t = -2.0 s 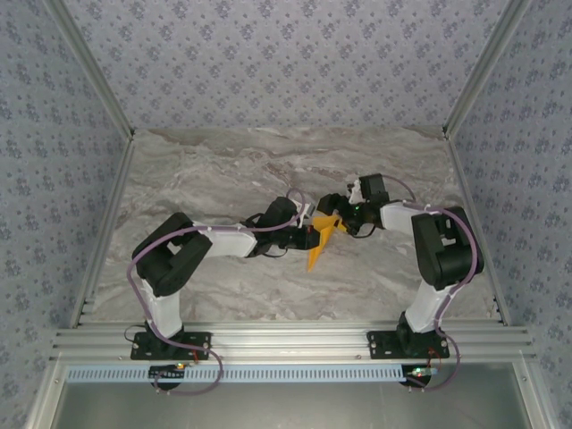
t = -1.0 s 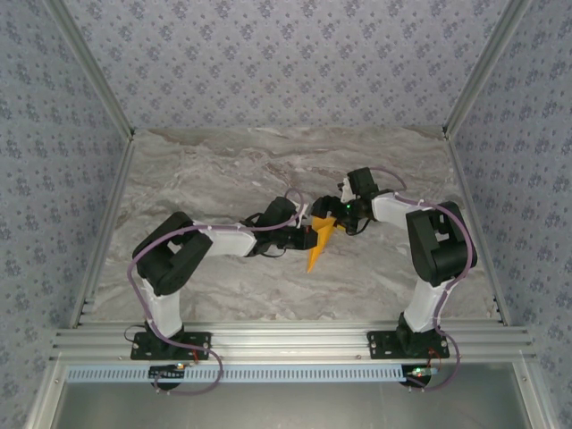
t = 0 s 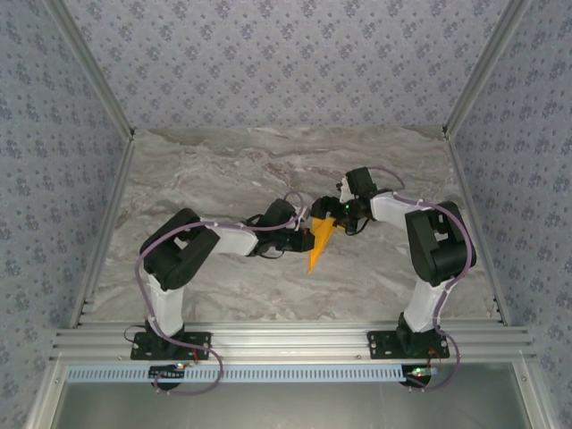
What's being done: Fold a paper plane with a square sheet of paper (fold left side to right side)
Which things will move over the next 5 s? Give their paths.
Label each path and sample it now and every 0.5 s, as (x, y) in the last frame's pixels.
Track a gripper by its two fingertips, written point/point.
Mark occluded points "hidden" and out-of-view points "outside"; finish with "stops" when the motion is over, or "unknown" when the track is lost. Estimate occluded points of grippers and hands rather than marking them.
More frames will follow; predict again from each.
robot's left gripper: (314, 243)/(314, 243) (315, 243)/(315, 243) (316, 244)/(316, 244) (316, 244)/(316, 244) (316, 244)/(316, 244) (315, 244)/(315, 244) (315, 244)/(315, 244) (315, 243)/(315, 243) (311, 236)/(315, 237) (322, 252)/(325, 252) (320, 257)/(323, 257)
robot's right gripper: (313, 216)/(333, 225) (313, 216)/(333, 225) (313, 216)/(333, 225) (325, 212)/(342, 220) (323, 224)/(324, 225) (323, 232)/(323, 232) stops

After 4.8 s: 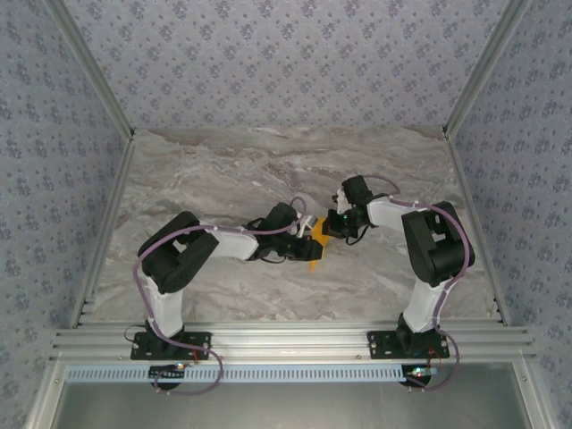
robot's left gripper: (321, 256)/(324, 256) (319, 258)/(322, 258) (319, 259)/(321, 259) (318, 259)/(319, 259) (318, 258)/(319, 258) (318, 258)/(319, 258) (318, 259)/(319, 258) (318, 259)/(319, 259) (313, 264)/(314, 264) (306, 271)/(307, 271) (318, 254)/(320, 255)
robot's right gripper: (324, 234)/(324, 234) (324, 234)/(324, 234) (323, 234)/(323, 234) (329, 229)/(329, 229) (333, 220)/(333, 220) (345, 207)/(345, 207) (323, 231)/(323, 231) (322, 234)/(322, 234) stops

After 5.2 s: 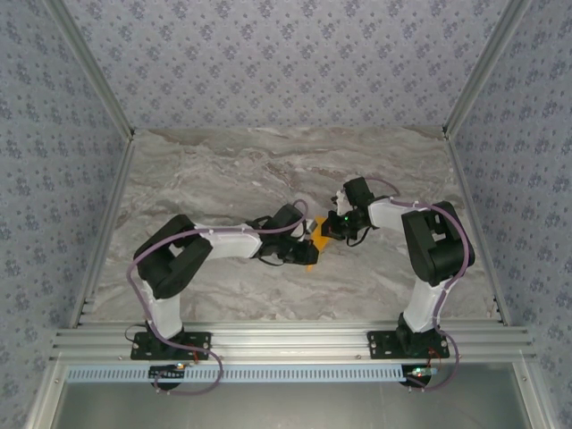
robot's left gripper: (315, 260)/(317, 260) (312, 264)/(313, 264) (312, 264)/(313, 264) (312, 264)/(312, 264) (312, 264)/(313, 264) (312, 263)/(313, 263) (313, 263)/(314, 263) (313, 264)/(315, 264) (311, 271)/(313, 271) stops
robot's right gripper: (322, 235)/(322, 235) (324, 228)/(324, 228) (317, 246)/(317, 246) (312, 247)/(312, 247) (312, 247)/(312, 247) (321, 234)/(321, 234) (330, 216)/(330, 216) (331, 215)/(331, 215) (331, 215)/(331, 215) (335, 208)/(335, 208) (318, 237)/(318, 237)

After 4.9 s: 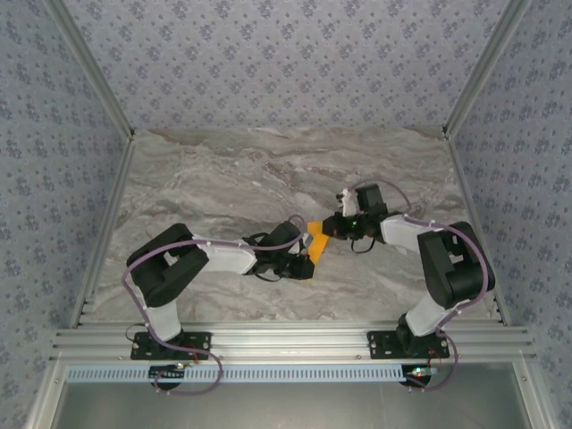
robot's left gripper: (310, 274)/(312, 274) (306, 277)/(309, 277) (310, 278)/(313, 279) (307, 282)/(311, 282) (306, 281)/(308, 280) (290, 279)/(297, 278) (256, 246)/(274, 249) (247, 248)/(267, 250) (236, 244)/(258, 246) (230, 243)/(259, 245) (230, 242)/(259, 244)
robot's right gripper: (320, 230)/(320, 230) (318, 242)/(318, 242) (318, 242)/(318, 242) (318, 242)/(318, 242) (319, 241)/(319, 241) (322, 208)/(331, 208) (310, 240)/(326, 239) (314, 246)/(314, 246) (321, 250)/(323, 251) (323, 242)/(339, 242) (315, 259)/(331, 259)

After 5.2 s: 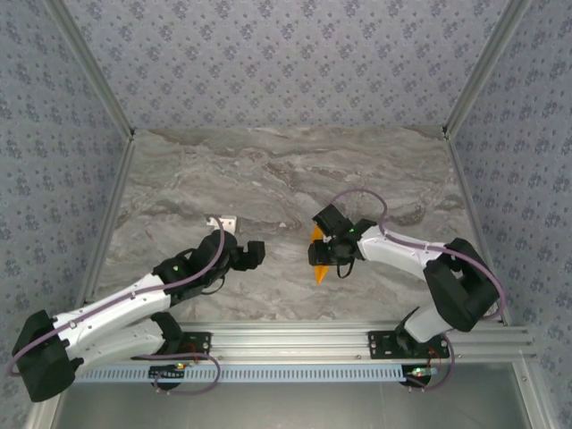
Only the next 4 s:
orange folded paper: (321, 248) (317, 245) (322, 184) (321, 190) stops
robot's left gripper: (230, 242)/(259, 244) (228, 241)/(258, 243) (227, 242)/(258, 247) (228, 244)/(259, 249) (230, 243)/(261, 248) (218, 236)/(248, 235) (170, 221)/(200, 209) (154, 224)/(186, 217) (161, 212)/(193, 209)
robot's right gripper: (314, 259)/(328, 259) (319, 257)/(319, 257) (322, 197)/(322, 197) (320, 200)/(321, 200) (319, 203)/(322, 203) (316, 201)/(326, 200) (345, 191)/(370, 190) (395, 219)/(427, 229) (386, 212)/(417, 216)

